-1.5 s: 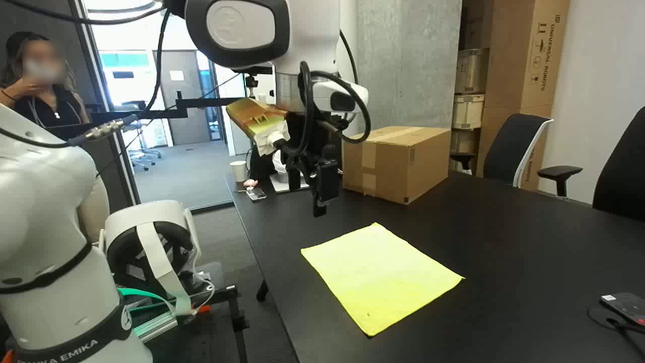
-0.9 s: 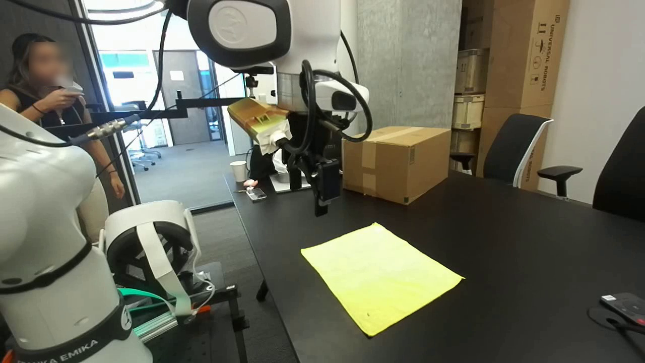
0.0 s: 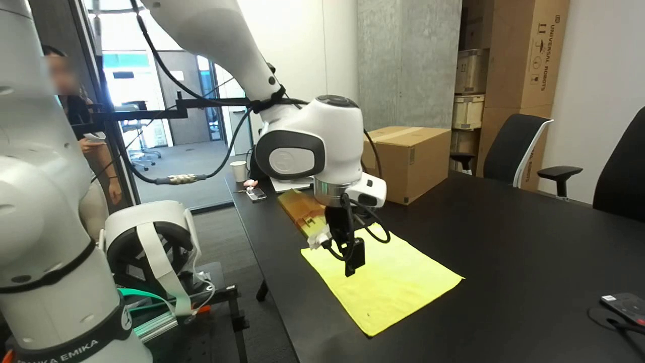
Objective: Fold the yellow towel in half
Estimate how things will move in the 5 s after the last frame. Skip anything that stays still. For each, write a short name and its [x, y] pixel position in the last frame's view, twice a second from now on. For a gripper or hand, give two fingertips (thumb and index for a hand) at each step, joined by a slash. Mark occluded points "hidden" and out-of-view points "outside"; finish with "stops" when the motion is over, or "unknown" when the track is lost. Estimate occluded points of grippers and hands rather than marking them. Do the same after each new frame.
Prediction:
yellow towel: [381, 276] [381, 276] [381, 276] [381, 276] [381, 276] [381, 276] [381, 276] [381, 274] [384, 270] [390, 265] [396, 262]
hand on the left: [95, 139]/[105, 142] outside outside outside outside outside outside outside outside [124, 147]/[134, 150] [135, 150]/[144, 152]
hand on the right: [111, 200]/[117, 206] [109, 200]/[115, 206] [107, 200]/[113, 206] [106, 201]/[111, 207] [106, 201]/[111, 207] [106, 201]/[111, 207] [111, 200]/[116, 206] [119, 198]/[125, 204] stops
gripper: [350, 273]/[328, 249] [365, 301]/[344, 273] [378, 330]/[356, 299] [385, 335]/[361, 304] [385, 337]/[362, 305] [385, 337]/[362, 307] [382, 333]/[366, 315] [374, 317]/[372, 315] [383, 295]/[380, 293] [411, 276]/[408, 274] [438, 265]/[435, 263]

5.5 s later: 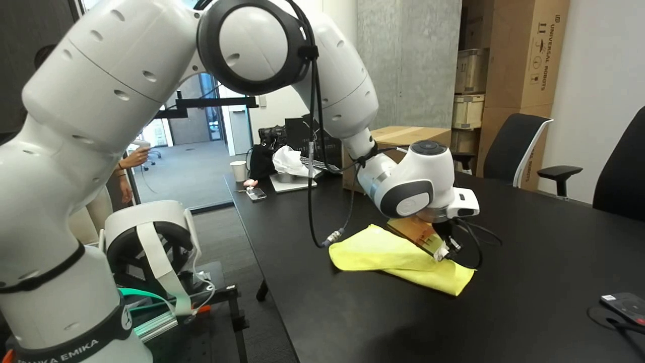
hand on the left: [140, 148]/[149, 150] [140, 141]/[148, 143] outside outside outside [113, 124]/[123, 126] [116, 128]/[126, 131] [116, 129]/[127, 132] [116, 128]/[126, 131] [118, 124]/[128, 127] [124, 119]/[135, 122]
gripper: [441, 259]/[439, 257] [454, 251]/[442, 244] [453, 243]/[426, 229] [399, 267]/[374, 250] [351, 262]/[327, 248] [338, 254]/[312, 245] [345, 252]/[318, 251] [348, 260]/[320, 260] [348, 261]/[330, 262] [347, 261]/[345, 261] [355, 249]/[352, 250]

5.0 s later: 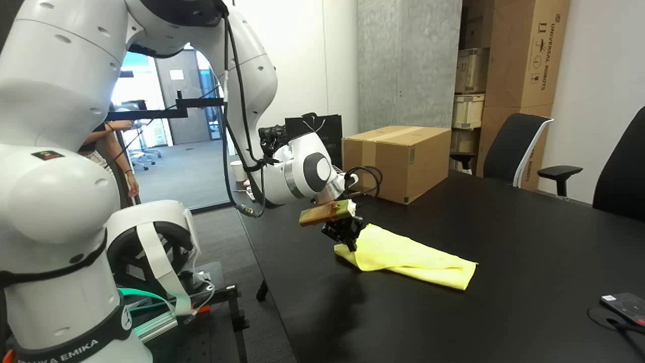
hand on the left: [124, 119]/[135, 122] [137, 117]/[147, 119] [141, 118]/[151, 120] [144, 119]/[155, 121] [142, 121]/[153, 122] [139, 122]/[150, 124] [138, 123]/[149, 125] [136, 124]/[146, 126] stops
gripper: [355, 249]/[352, 250] [357, 225]/[355, 226] [357, 204]/[355, 205] [359, 197]/[357, 198] [372, 223]/[359, 225] [371, 232]/[346, 233] [351, 233]/[330, 231] [342, 234]/[324, 231] [347, 237]/[329, 235] [351, 242]/[333, 241] [356, 244]/[337, 243]

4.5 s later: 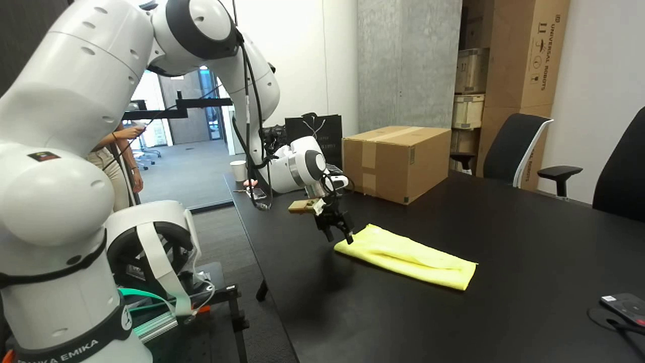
hand on the left: [135, 127]/[145, 129] [136, 129]/[146, 131] [137, 130]/[147, 132] [137, 130]/[147, 132] [136, 124]/[146, 127] [137, 124]/[147, 127] [138, 126]/[148, 128] [139, 127]/[149, 129] [141, 126]/[151, 128] [143, 125]/[153, 127] [149, 122]/[160, 125]
gripper: [351, 242]/[332, 240] [356, 244]/[337, 243] [358, 249]/[339, 248] [366, 248]/[347, 248] [365, 247]/[346, 247] [357, 243]/[339, 243] [361, 241]/[342, 243] [366, 240]/[347, 243] [363, 242]/[347, 244] [359, 243]/[353, 244] [360, 237]/[358, 237]

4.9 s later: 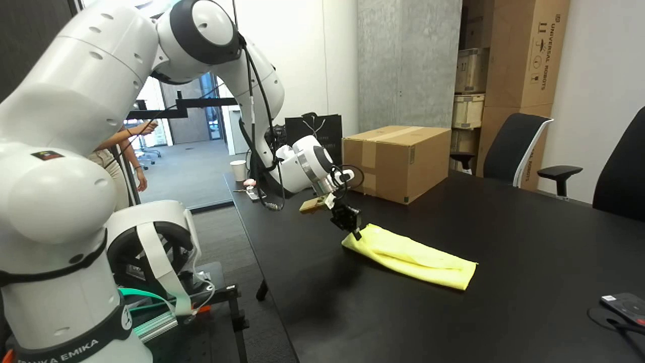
yellow towel: [407, 256] [410, 254] [413, 253] [413, 248] [411, 241] stops
hand on the left: [148, 122]/[158, 125] [158, 125]/[168, 128] [167, 128]/[178, 131] [174, 125]/[183, 129] [180, 125]/[189, 127] [192, 134]/[202, 136] outside outside outside [25, 71]/[40, 76] outside
gripper: [359, 238]/[358, 238] [364, 225]/[362, 225] [375, 217]/[373, 217] [381, 215]/[380, 215] [385, 202]/[384, 203] [397, 205]/[395, 205] [402, 212]/[397, 212] [411, 177]/[396, 177] [415, 172]/[396, 172] [389, 187]/[372, 180] [369, 201]/[356, 189]

